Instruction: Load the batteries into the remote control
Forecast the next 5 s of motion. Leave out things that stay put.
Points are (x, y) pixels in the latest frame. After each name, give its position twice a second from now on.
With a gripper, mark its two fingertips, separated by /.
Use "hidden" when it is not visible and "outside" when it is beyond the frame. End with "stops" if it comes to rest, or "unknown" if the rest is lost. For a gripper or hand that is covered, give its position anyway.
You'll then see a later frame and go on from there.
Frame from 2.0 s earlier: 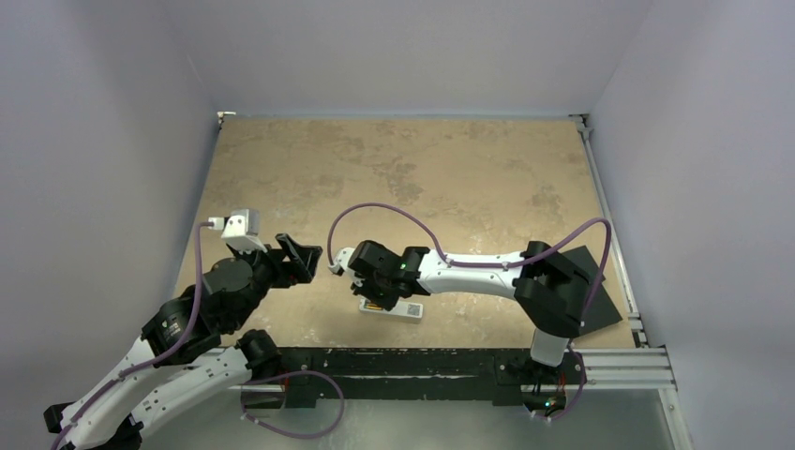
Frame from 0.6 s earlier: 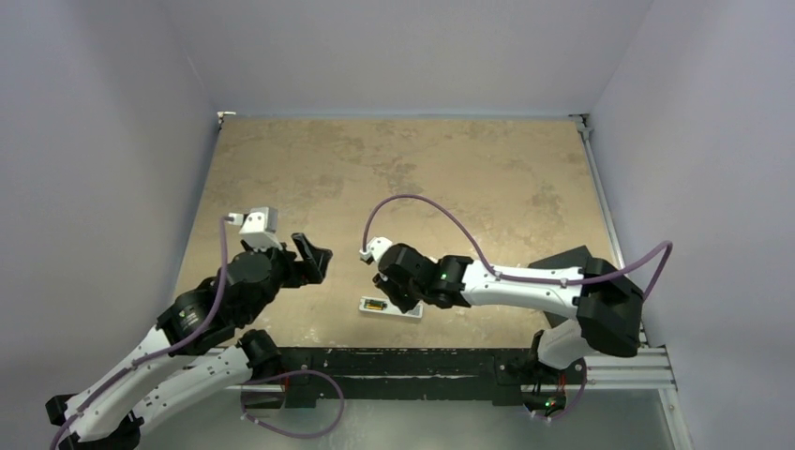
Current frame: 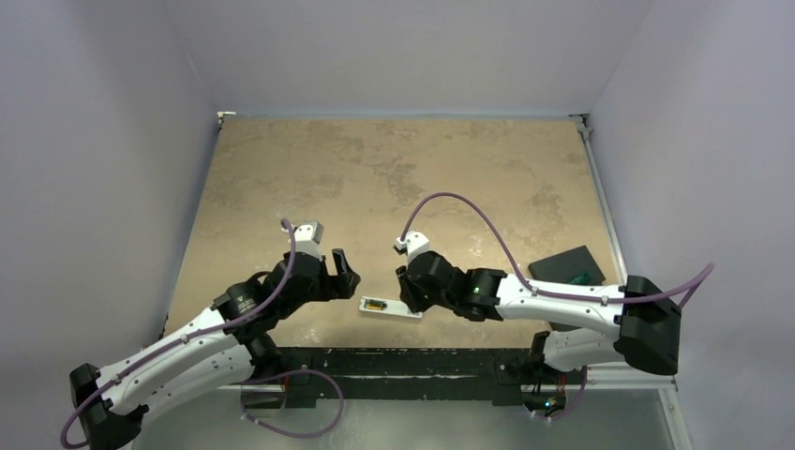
robot's left gripper: (329, 278)/(358, 278) (340, 287)/(366, 284) (349, 298)/(370, 296) (353, 300)/(372, 297) (358, 297)/(374, 295) stops
robot's right gripper: (401, 297)/(406, 293) (392, 301)/(398, 298) (385, 301)/(391, 299) (384, 303)/(389, 301) (385, 304)/(389, 302) (384, 303)/(388, 302) (383, 303)/(386, 302) (382, 303)/(384, 302) stops

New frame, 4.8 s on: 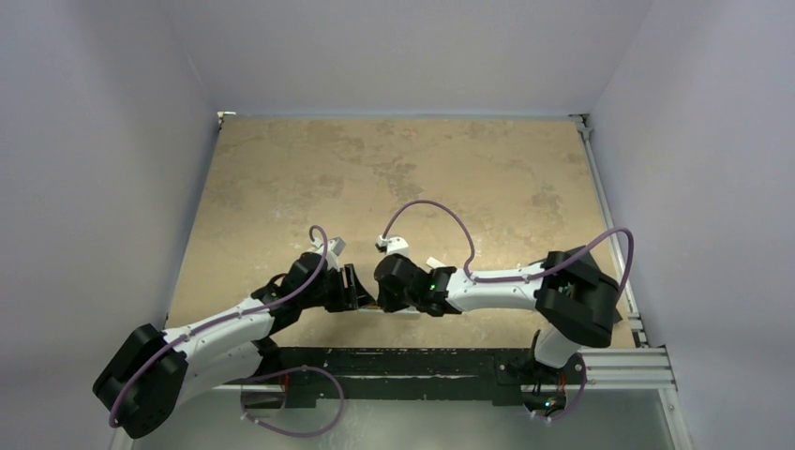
robot's left gripper: (361, 302)/(373, 300) (361, 302)/(373, 301) (357, 302)/(368, 301) (345, 301)/(355, 300) (344, 302)/(354, 300) (346, 299)/(356, 297) (349, 299)/(359, 297) (356, 298)/(364, 297) (365, 295)/(365, 295) stops
robot's right gripper: (378, 301)/(380, 301) (378, 300)/(379, 299) (373, 300)/(374, 300) (369, 301)/(370, 301) (361, 305)/(362, 304) (366, 306)/(368, 304) (373, 303)/(382, 299) (389, 307)/(392, 306) (395, 309)/(395, 308) (398, 307)/(398, 307) (395, 302)/(396, 302)

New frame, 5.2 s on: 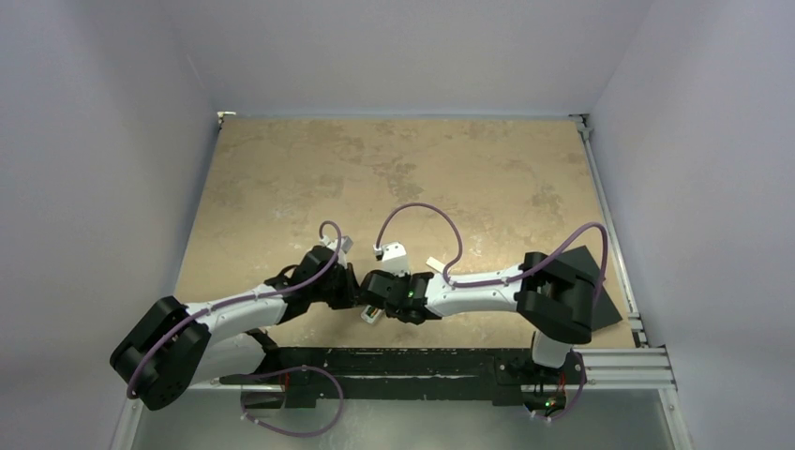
robot's left gripper: (369, 301)/(369, 301) (368, 307)/(368, 307) (372, 309)/(372, 309) (371, 308)/(371, 308) (364, 309)/(368, 309) (357, 308)/(369, 307) stops
robot's right gripper: (395, 300)/(395, 300) (394, 290)/(394, 290) (394, 282)/(394, 282) (406, 271)/(409, 270) (415, 267)/(429, 262) (426, 263)/(446, 257) (428, 268)/(450, 261) (428, 269)/(450, 261) (432, 268)/(449, 262) (431, 270)/(446, 265) (430, 272)/(441, 268)

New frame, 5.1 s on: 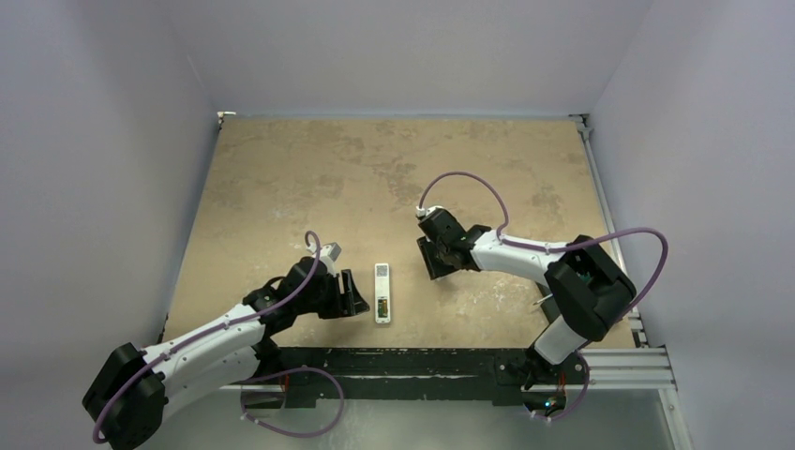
robot's left gripper: (352, 308)/(368, 307) (352, 308)/(368, 307) (352, 308)/(368, 307) (359, 300)/(374, 299) (370, 308)/(384, 307) (375, 308)/(389, 306) stops
robot's right gripper: (429, 273)/(440, 269) (431, 275)/(438, 272) (429, 278)/(436, 276) (425, 284)/(432, 281) (426, 288)/(431, 286) (415, 293)/(429, 286) (406, 298)/(423, 291) (402, 296)/(419, 288) stops

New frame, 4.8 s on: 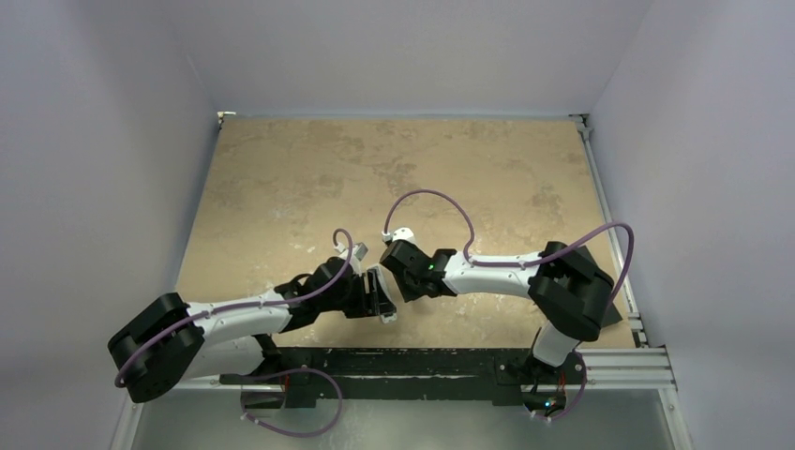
robot's left gripper: (380, 310)/(395, 309) (379, 309)/(394, 308) (383, 311)/(397, 310) (383, 311)/(397, 310) (372, 300)/(387, 299) (359, 289)/(375, 289) (353, 291)/(370, 291) stops
robot's right gripper: (406, 291)/(413, 287) (408, 292)/(415, 289) (412, 293)/(420, 290) (413, 295)/(420, 291) (403, 304)/(410, 301) (390, 309)/(398, 305) (388, 311)/(395, 307) stops

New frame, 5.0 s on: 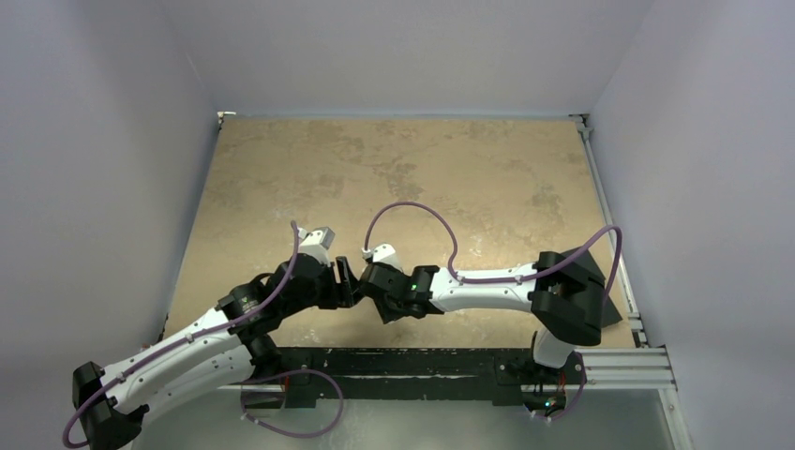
robot's left gripper: (350, 290)/(367, 291) (350, 290)/(367, 290) (351, 290)/(368, 290) (353, 290)/(369, 290) (353, 290)/(370, 290) (352, 290)/(369, 290) (353, 290)/(370, 290) (361, 287)/(379, 288) (386, 279)/(387, 279) (397, 268)/(397, 268) (391, 263)/(391, 263)
robot's right gripper: (384, 312)/(396, 306) (384, 311)/(397, 304) (383, 304)/(390, 300) (388, 304)/(390, 304) (390, 307)/(392, 306) (389, 307)/(390, 306) (386, 301)/(388, 300) (394, 300)/(397, 299) (403, 303)/(404, 303) stops

